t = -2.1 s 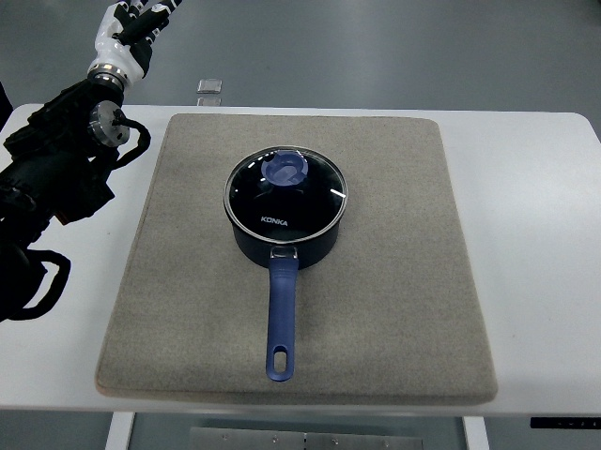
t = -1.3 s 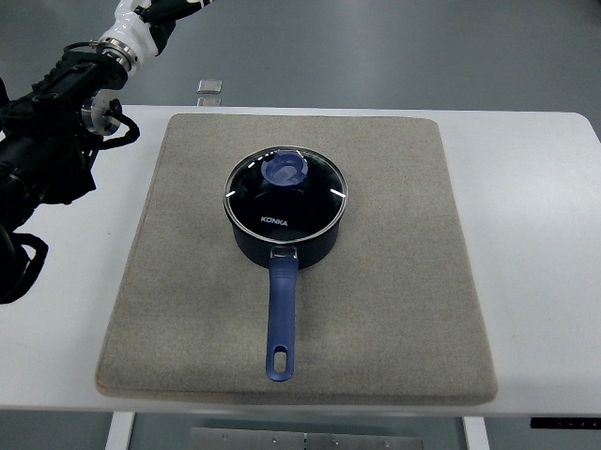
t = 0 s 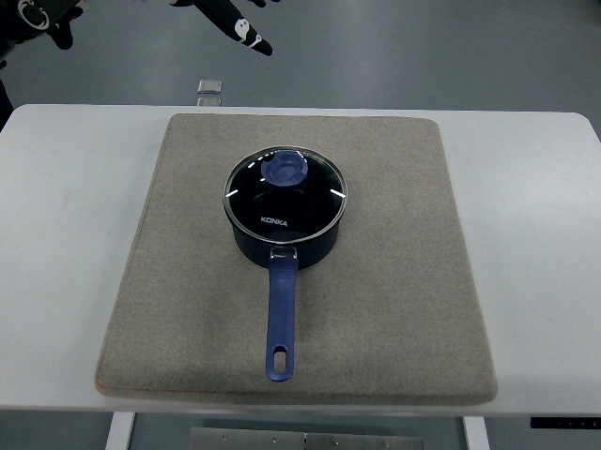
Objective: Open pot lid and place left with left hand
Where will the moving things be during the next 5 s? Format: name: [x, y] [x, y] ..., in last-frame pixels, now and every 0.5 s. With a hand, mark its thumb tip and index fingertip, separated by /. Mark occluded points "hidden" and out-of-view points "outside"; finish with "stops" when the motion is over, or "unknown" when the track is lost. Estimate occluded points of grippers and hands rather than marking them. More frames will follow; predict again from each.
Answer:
left robot hand: [270, 53]/[280, 0] [265, 123]/[319, 63] [287, 101]/[342, 34] [305, 89]/[355, 16] [308, 127]/[364, 56] [273, 156]/[340, 106] [231, 182]/[309, 158] [224, 185]/[303, 167] [220, 186]/[298, 172] [221, 184]/[298, 172] [226, 184]/[303, 173]

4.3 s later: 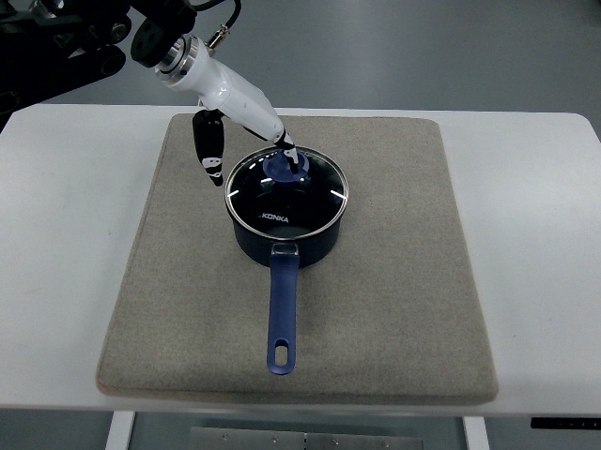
glass lid with blue knob: [286, 192] [284, 193] [282, 194] [279, 195] [279, 195] [279, 195] [279, 195] [279, 195] [278, 195] [270, 195] [265, 192]
dark saucepan with blue handle: [285, 224] [284, 225] [283, 226] [282, 227] [282, 227] [282, 227] [282, 227] [282, 227] [281, 227] [275, 227] [271, 225]
left robot hand: [219, 185]/[296, 172] [224, 184]/[301, 172] [229, 183]/[305, 173] [233, 183]/[308, 173] [233, 184]/[309, 175] [233, 186]/[310, 177] [235, 185]/[312, 175] [237, 187]/[313, 176] [238, 187]/[308, 180] [238, 186]/[294, 180] [241, 183]/[289, 177]

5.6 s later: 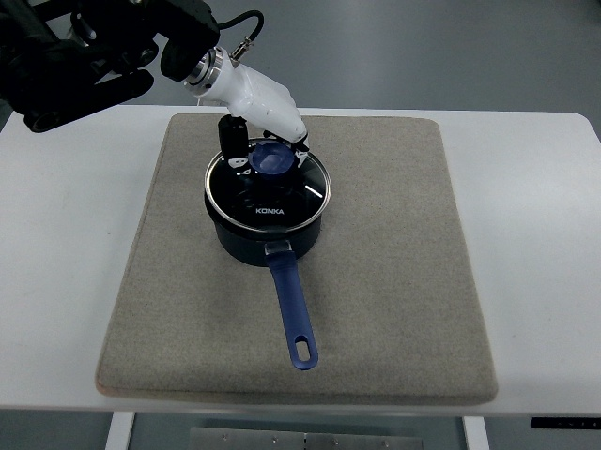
glass lid with blue knob: [268, 185] [266, 152] [243, 117] [184, 111] [145, 122] [138, 157] [131, 191] [151, 198] [167, 201] [175, 205] [177, 209]
dark saucepan with blue handle: [269, 224] [269, 224] [269, 224] [269, 224] [269, 224] [269, 224] [269, 224] [271, 224] [281, 225] [286, 225] [286, 225]
left robot hand: [251, 175]/[297, 170] [253, 146]/[289, 140] [231, 113]/[265, 101] [170, 107]/[203, 94] [132, 119]/[164, 105] [125, 153]/[157, 140] [119, 188]/[151, 176] [139, 196]/[171, 185] [157, 200]/[188, 188] [165, 204]/[195, 192] [167, 209]/[196, 196]

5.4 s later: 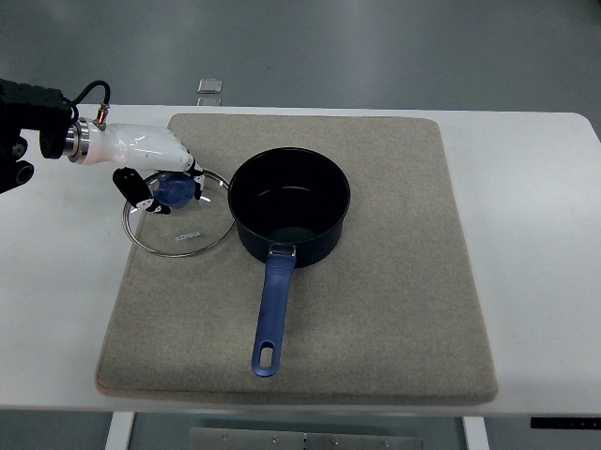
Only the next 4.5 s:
left robot hand: [169, 213]/[197, 199] [173, 211]/[232, 169] [174, 204]/[238, 152] [148, 94]/[155, 70] [129, 0]/[86, 0] [144, 3]/[99, 0] [162, 34]/[117, 12] [154, 42]/[109, 21] [138, 44]/[94, 32] [139, 40]/[96, 29]

